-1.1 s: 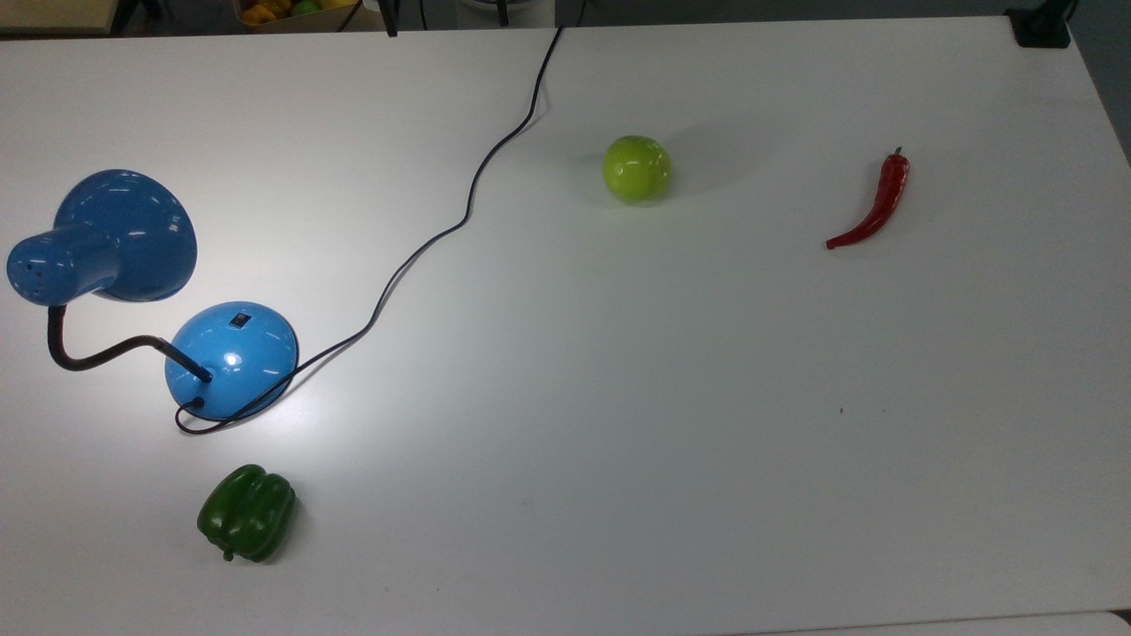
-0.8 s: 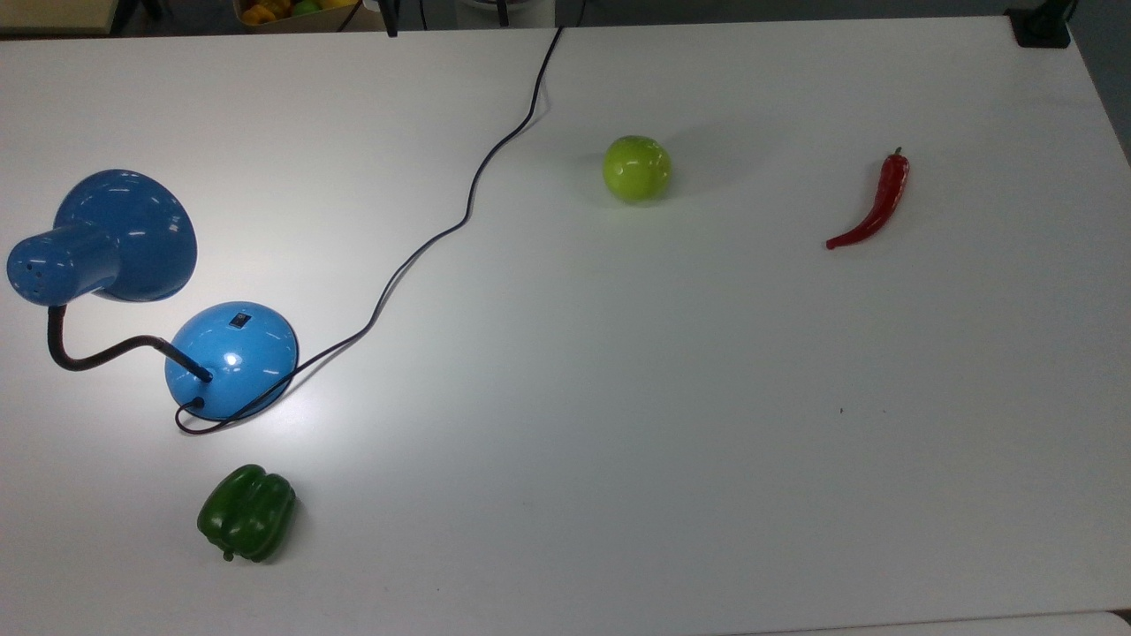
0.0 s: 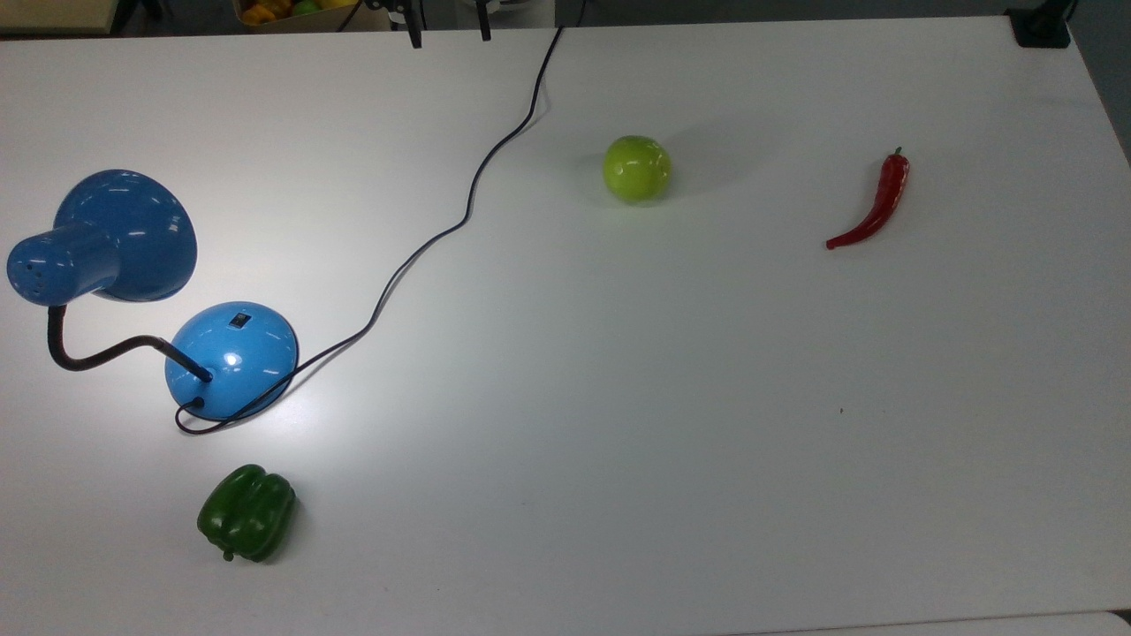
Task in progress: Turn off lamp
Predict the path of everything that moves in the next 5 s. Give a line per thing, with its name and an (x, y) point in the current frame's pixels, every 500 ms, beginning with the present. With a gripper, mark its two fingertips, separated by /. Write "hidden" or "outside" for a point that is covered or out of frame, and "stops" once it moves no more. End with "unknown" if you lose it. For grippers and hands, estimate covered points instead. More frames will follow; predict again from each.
gripper: (414, 40)/(483, 33) (449, 47)/(450, 47) (402, 56)/(402, 56) (361, 97)/(361, 97) (310, 166)/(310, 166) (273, 236)/(274, 236) (251, 280)/(252, 281) (239, 305)/(239, 306) (233, 317)/(234, 318) stops

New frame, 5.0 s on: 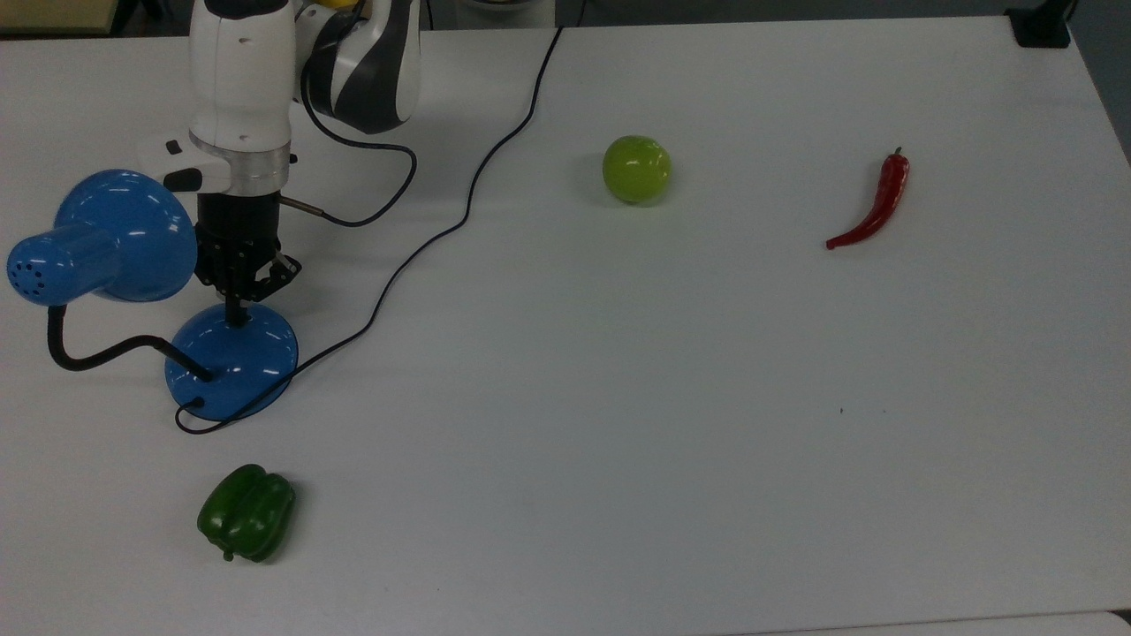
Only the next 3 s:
gripper: (236, 319)/(237, 319) (238, 315)/(238, 316) (247, 288)/(248, 288) (271, 163)/(300, 168) (256, 11)/(344, 23) outside (431, 16)/(531, 11)

